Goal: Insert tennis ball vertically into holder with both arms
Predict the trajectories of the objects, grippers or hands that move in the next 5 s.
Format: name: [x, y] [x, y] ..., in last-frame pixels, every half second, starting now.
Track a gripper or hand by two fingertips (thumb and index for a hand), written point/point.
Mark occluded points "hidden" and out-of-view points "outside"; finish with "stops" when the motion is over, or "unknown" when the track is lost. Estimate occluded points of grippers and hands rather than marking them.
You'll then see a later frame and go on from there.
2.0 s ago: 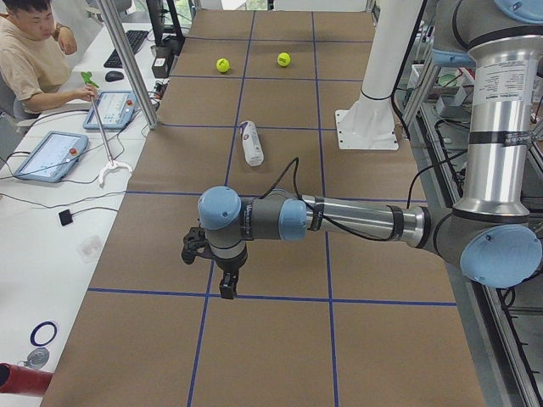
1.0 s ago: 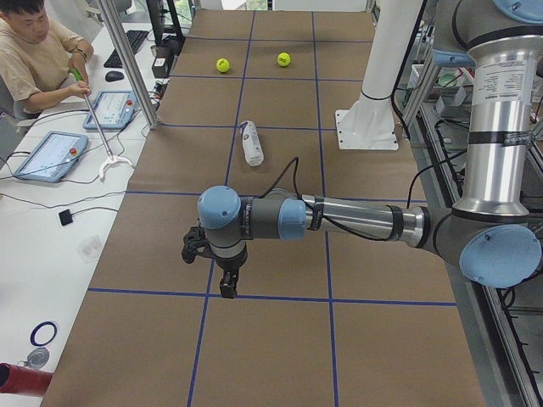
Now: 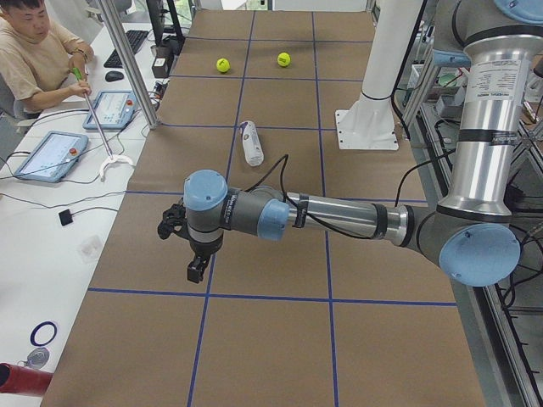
hand on the left: [86, 84]/[90, 91] [86, 84]/[90, 91] [86, 85]/[91, 92] [86, 86]/[91, 92] [87, 86]/[92, 93] [83, 88]/[89, 96] [77, 89]/[84, 101] [63, 70]/[70, 79] [49, 51]/[56, 57] [32, 37]/[40, 40] [11, 70]/[18, 72]
hand on the right: [71, 66]/[82, 78] [72, 67]/[82, 78] [73, 67]/[82, 79] [74, 68]/[83, 80] [75, 68]/[84, 81] [78, 71]/[87, 83] [81, 75]/[91, 86] [69, 70]/[75, 79] [57, 65]/[59, 72] [42, 60]/[39, 65] [12, 62]/[8, 67]
robot's left gripper: [200, 278]/[214, 250] [188, 261]/[205, 236] [181, 194]/[202, 179] [199, 137]/[221, 129] [229, 120]/[249, 115] [239, 114]/[259, 110] [237, 121]/[256, 119] [239, 126]/[258, 125] [239, 130]/[258, 129] [243, 132]/[261, 131] [243, 134]/[261, 132]

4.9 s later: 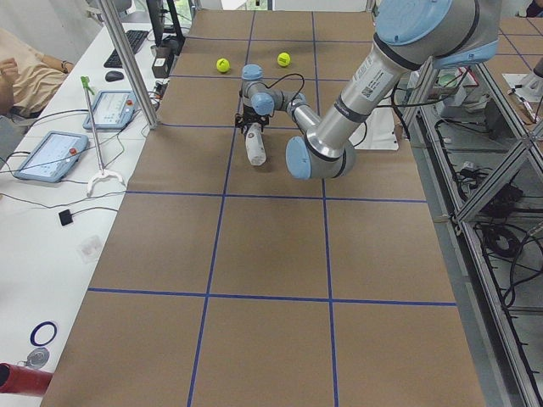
clear tennis ball can: [255, 143] [254, 142] [253, 140] [252, 135] [249, 110] [246, 87] [249, 88] [251, 88] [254, 90] [257, 97] [260, 102]
hand on the left: [8, 65]/[16, 68] [19, 83]/[25, 86] [29, 101]/[34, 104] [37, 116]/[42, 120] stops
hand on the right: [7, 62]/[2, 67] [27, 64]/[26, 68] [48, 66]/[50, 70] [65, 68]/[71, 71] [66, 68]/[72, 71] [64, 66]/[69, 69] [42, 51]/[44, 50] [21, 35]/[19, 31] [5, 24]/[1, 17] stops
robot's left gripper: [243, 133]/[261, 132] [242, 133]/[261, 132] [242, 133]/[258, 132] [240, 123]/[255, 123] [232, 93]/[247, 93] [231, 61]/[247, 60] [228, 49]/[244, 47] [230, 59]/[246, 56] [243, 68]/[259, 65] [246, 78]/[262, 74] [249, 84]/[265, 81]

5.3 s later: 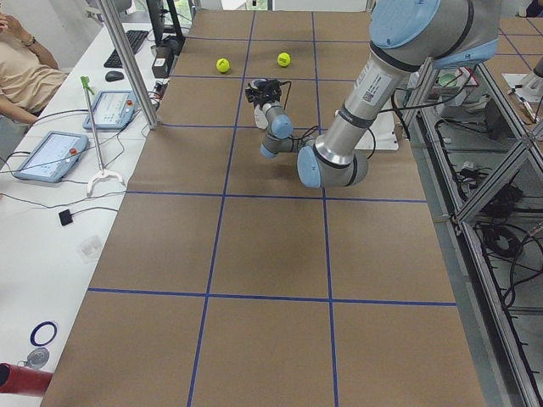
yellow tennis ball: [283, 59] [283, 59] [283, 59] [283, 59] [283, 59] [283, 59] [283, 59] [283, 59] [280, 59] [275, 59] [273, 57]
robot's right gripper: [255, 8]/[255, 1] [259, 19]/[261, 12] [271, 33]/[273, 24] [282, 43]/[283, 35] [284, 54]/[285, 46] [286, 61]/[286, 52] [286, 64]/[286, 56] [286, 65]/[285, 58] [285, 66]/[284, 60] [278, 65]/[277, 60] [269, 60]/[270, 55]

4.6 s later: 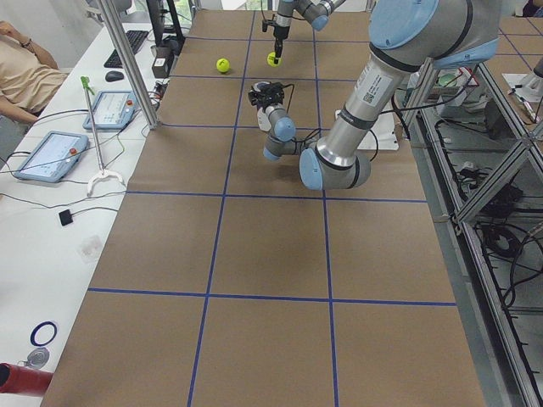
yellow tennis ball: [274, 59] [272, 57] [270, 54] [269, 52] [270, 56] [265, 63] [261, 70] [262, 75] [263, 94] [265, 122] [265, 122]
robot's right gripper: [276, 65]/[276, 60] [269, 60]/[270, 54] [268, 57]/[270, 52] [270, 57]/[273, 53] [270, 61]/[273, 57] [264, 68]/[268, 62] [261, 78]/[265, 71] [262, 83]/[265, 76] [261, 84]/[266, 74] [262, 83]/[267, 73] [258, 78]/[262, 68]

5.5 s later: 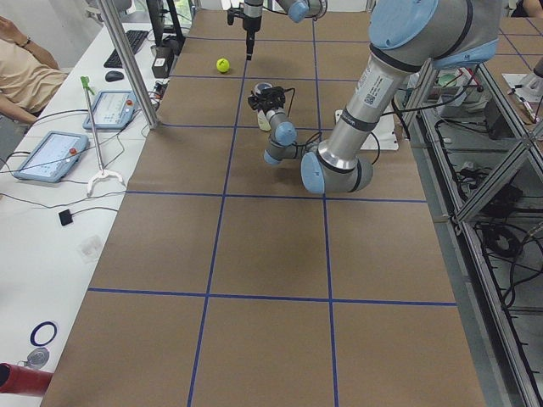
yellow tennis ball: [222, 65] [222, 65] [222, 65] [222, 65] [222, 65] [221, 66] [219, 67] [223, 67] [235, 72] [247, 87] [258, 102]
robot's right gripper: [249, 62]/[250, 51] [233, 45]/[232, 35] [215, 57]/[214, 48] [217, 64]/[216, 55] [222, 71]/[221, 62] [224, 73]/[223, 63] [221, 72]/[220, 65] [220, 76]/[221, 71] [235, 75]/[237, 69] [247, 79]/[251, 74] [262, 82]/[266, 76]

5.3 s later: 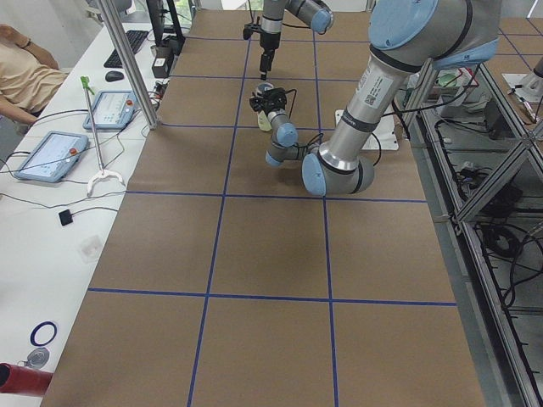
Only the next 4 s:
hand on the right: [3, 33]/[0, 27] [3, 33]/[0, 27] [3, 33]/[0, 27] [9, 30]/[7, 24] [16, 26]/[14, 21] [22, 23]/[20, 18] [22, 27]/[19, 22] [21, 30]/[18, 25] [21, 33]/[18, 28]
robot's left gripper: [254, 94]/[273, 90] [254, 93]/[273, 89] [254, 90]/[273, 86] [256, 81]/[275, 77] [248, 76]/[268, 72] [217, 100]/[237, 94] [181, 141]/[202, 133] [145, 185]/[169, 172] [141, 223]/[168, 209]
robot's right gripper: [263, 81]/[267, 73] [263, 79]/[267, 71] [254, 72]/[257, 62] [242, 52]/[242, 42] [233, 38]/[232, 28] [231, 29]/[230, 19] [236, 22]/[234, 14] stops

